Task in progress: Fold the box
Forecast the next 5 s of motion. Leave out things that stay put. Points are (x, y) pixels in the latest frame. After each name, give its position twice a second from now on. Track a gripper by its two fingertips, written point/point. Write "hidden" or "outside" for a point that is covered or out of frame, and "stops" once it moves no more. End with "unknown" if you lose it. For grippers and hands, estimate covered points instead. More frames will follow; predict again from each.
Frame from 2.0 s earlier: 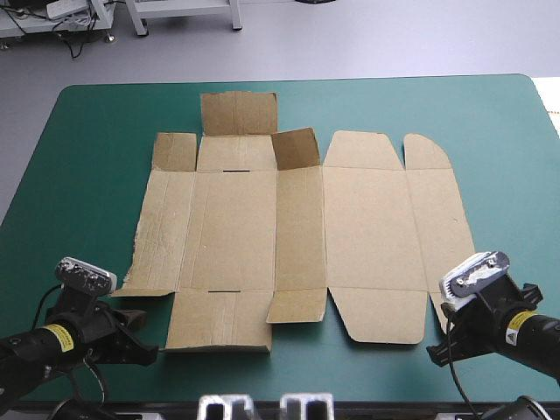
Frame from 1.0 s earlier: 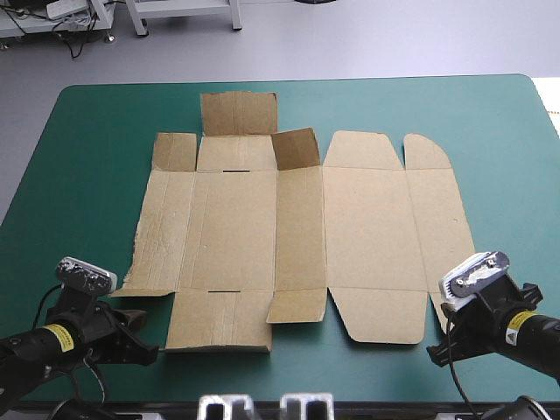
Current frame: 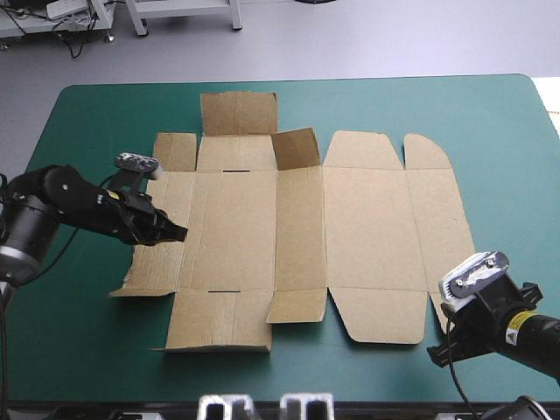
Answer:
brown cardboard box: (297, 228) (297, 228) (297, 228) (298, 227) (301, 227) (304, 226) (304, 221) (325, 183) (305, 247) (313, 250) (295, 260)
left gripper: (157, 228)/(161, 234) (135, 237)/(141, 235) (113, 247)/(121, 237) (126, 251)/(139, 240) (158, 248)/(173, 235) (175, 244)/(180, 241) (175, 230)/(180, 228) (199, 158)/(204, 155) (224, 146)/(227, 148) (243, 131)/(247, 133) (241, 153)/(244, 157)
right gripper: (442, 308)/(445, 304) (441, 308)/(445, 304) (440, 309)/(444, 304) (440, 309)/(444, 304) (440, 309)/(444, 304) (440, 309)/(444, 304) (440, 308)/(444, 304) (435, 294)/(439, 288) (446, 239)/(450, 233) (478, 150)/(483, 144) (441, 116)/(445, 111)

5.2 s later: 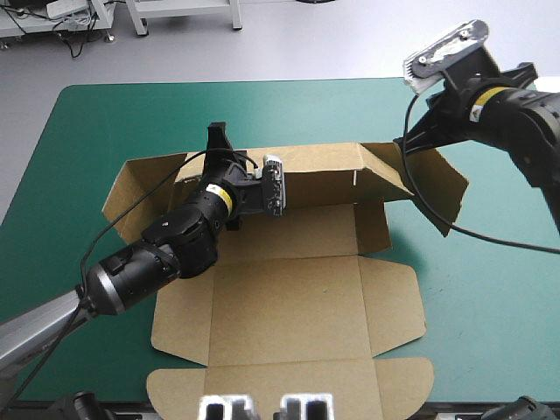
brown cardboard box: (289, 264) (280, 269) (278, 266) (276, 263) (265, 269) (262, 271) stops
left gripper: (240, 161)/(242, 165) (239, 163)/(242, 167) (239, 162)/(242, 167) (239, 162)/(241, 166) (233, 169)/(236, 173) (233, 170)/(235, 175) (234, 174)/(237, 178) (242, 171)/(244, 176) stops
right gripper: (427, 103)/(431, 98) (402, 96)/(406, 92) (387, 124)/(390, 120) (373, 153)/(375, 149) (376, 178)/(378, 174) (375, 209)/(376, 204) (365, 230)/(365, 225) (360, 218)/(360, 213) (365, 229)/(365, 224) (353, 249)/(354, 244) (337, 259)/(340, 254)

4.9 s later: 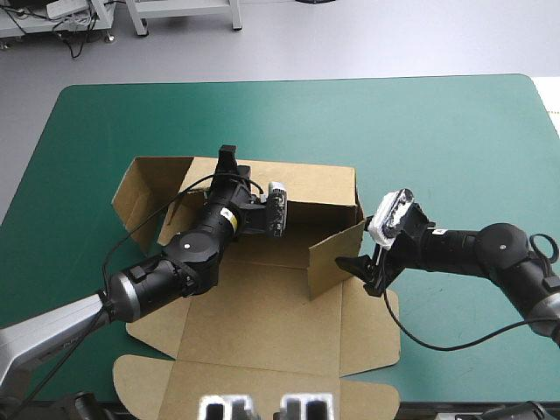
brown cardboard box: (259, 274) (266, 276) (273, 279) (277, 281) (279, 288) (289, 292) (299, 285) (312, 283) (330, 274) (331, 260) (328, 256)
left gripper: (244, 171)/(247, 176) (250, 173)/(253, 178) (256, 174)/(259, 179) (256, 176)/(260, 192) (264, 185)/(268, 217) (258, 202)/(268, 236) (208, 207)/(224, 234) (144, 163)/(154, 175) (119, 146)/(126, 153) (120, 147)/(127, 154) (121, 157)/(128, 164)
right gripper: (336, 263)/(338, 259) (341, 247)/(346, 242) (345, 231)/(354, 225) (352, 219)/(366, 211) (353, 215)/(368, 206) (353, 211)/(364, 204) (366, 201)/(374, 195) (391, 193)/(399, 189) (381, 163)/(392, 158) (361, 146)/(380, 141) (356, 150)/(379, 142)

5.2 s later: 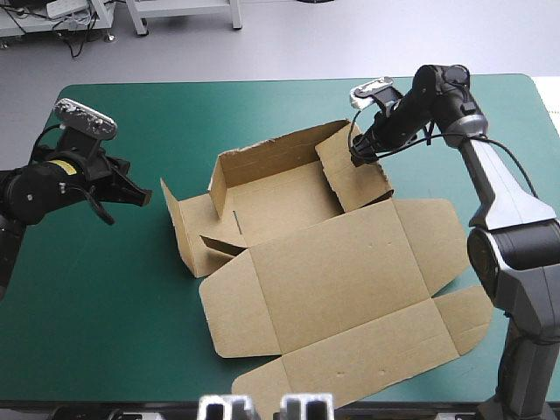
brown cardboard box: (328, 256) (325, 258) (325, 252) (362, 198) (355, 199) (358, 201) (364, 202) (362, 203) (340, 206) (344, 206) (326, 195)
left gripper: (122, 161)/(129, 168) (115, 170)/(120, 177) (112, 171)/(117, 178) (91, 162)/(95, 168) (132, 171)/(134, 176) (171, 167)/(172, 173) (207, 162)/(208, 167) (234, 153)/(235, 159) (233, 140)/(234, 146) (231, 156)/(231, 162) (214, 151)/(218, 154)
right gripper: (356, 152)/(380, 144) (350, 175)/(367, 168) (352, 163)/(364, 158) (416, 107)/(425, 103) (423, 104)/(432, 100) (421, 104)/(430, 99) (419, 102)/(428, 98) (408, 101)/(417, 97) (375, 104)/(384, 101) (377, 104)/(387, 101) (367, 98)/(377, 95)

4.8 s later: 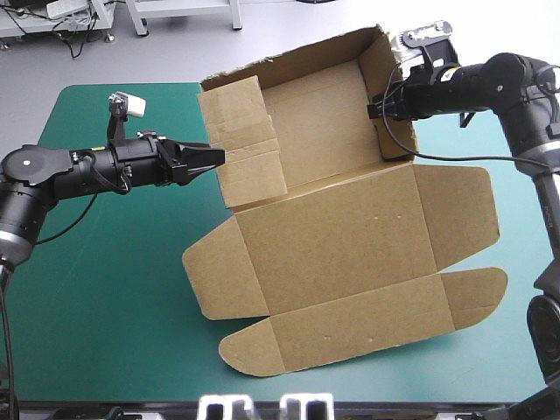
brown cardboard box: (336, 200) (317, 190) (310, 187) (305, 214) (295, 251) (286, 268) (282, 281) stops
left gripper: (224, 153)/(224, 160) (206, 149)/(214, 147) (207, 133)/(231, 128) (207, 147)/(229, 142) (204, 176)/(218, 175) (200, 191)/(213, 191) (203, 205)/(213, 205) (206, 207)/(214, 207) (193, 201)/(235, 197) (152, 218)/(188, 217) (106, 238)/(132, 240)
right gripper: (373, 102)/(382, 98) (362, 95)/(372, 92) (358, 93)/(368, 90) (354, 115)/(366, 112) (354, 161)/(365, 159) (344, 185)/(355, 182) (339, 203)/(350, 200) (340, 204)/(351, 200) (327, 204)/(367, 193) (339, 194)/(370, 185) (354, 183)/(372, 177)

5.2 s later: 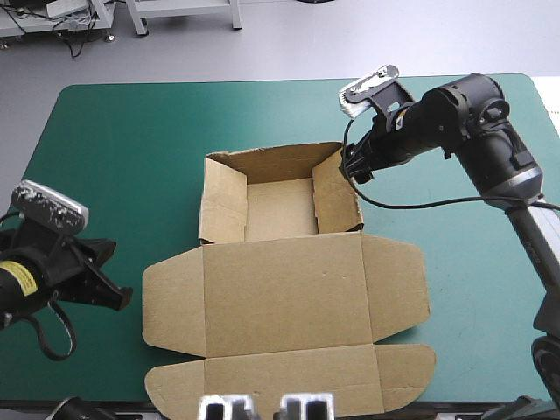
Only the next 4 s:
brown cardboard box: (285, 282) (285, 282) (288, 281) (353, 262) (416, 237) (479, 212) (484, 205) stops
left gripper: (93, 244)/(115, 248) (106, 304)/(122, 309) (105, 305)/(117, 311) stops
right gripper: (359, 179)/(372, 175) (335, 193)/(368, 179) (339, 203)/(355, 197) (364, 170)/(375, 165) (453, 159)/(461, 155) (541, 147)/(547, 146) (540, 125)/(556, 126) (461, 28)/(477, 23) (352, 136)/(372, 129)

